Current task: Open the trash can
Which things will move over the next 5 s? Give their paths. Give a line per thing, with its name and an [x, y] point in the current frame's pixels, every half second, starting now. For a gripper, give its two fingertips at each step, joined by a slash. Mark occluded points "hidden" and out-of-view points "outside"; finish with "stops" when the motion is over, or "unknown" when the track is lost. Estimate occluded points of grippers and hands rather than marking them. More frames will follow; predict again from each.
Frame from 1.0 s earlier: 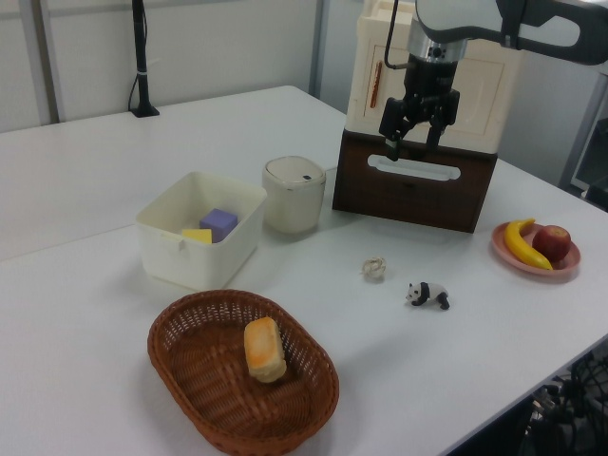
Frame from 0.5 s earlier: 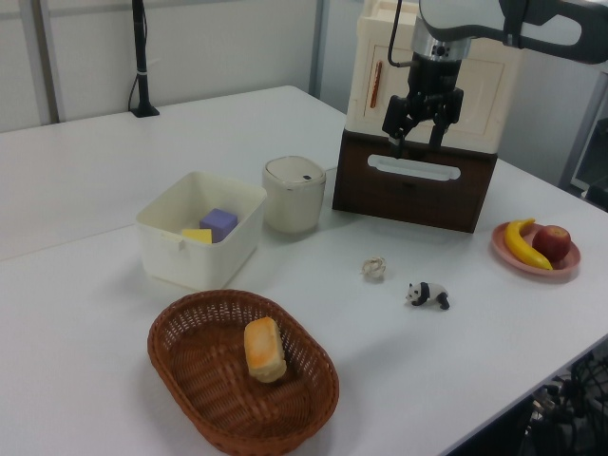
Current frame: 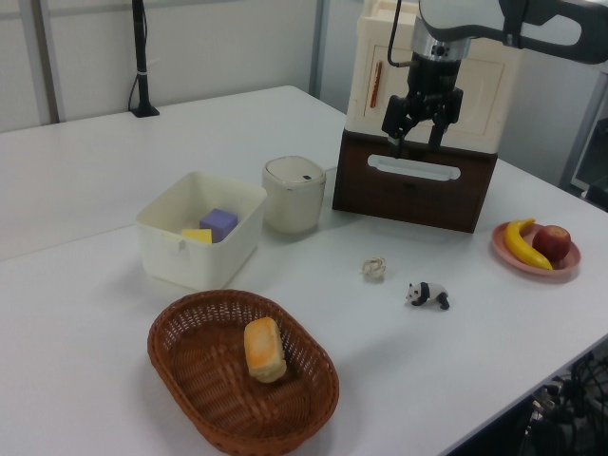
gripper: [432, 148]/[396, 157] [421, 154]/[389, 163] [389, 153]/[388, 153] [368, 145]/[368, 145] [335, 138]/[335, 138] [316, 139]/[316, 139] [306, 141]/[305, 141] [297, 150]/[297, 150] [301, 154]/[301, 154] [303, 160]/[302, 160] [306, 164]/[306, 164]

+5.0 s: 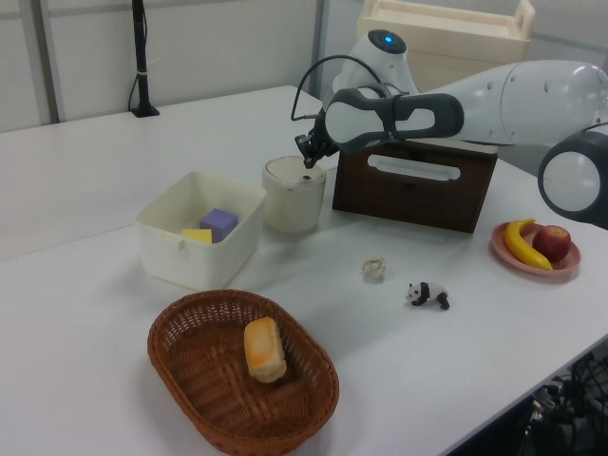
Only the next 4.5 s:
cream trash can lid: [294, 170] [294, 170] [294, 170] [294, 170] [294, 171] [293, 168] [285, 142] stops
gripper: [307, 165]/[307, 165] [311, 169]/[310, 169] [308, 172]/[308, 172] [307, 175]/[307, 175] [307, 176]/[306, 176] [306, 174]/[306, 175] [332, 134]/[330, 134] [383, 149]/[349, 154] [419, 139]/[378, 145] [422, 143]/[383, 149]

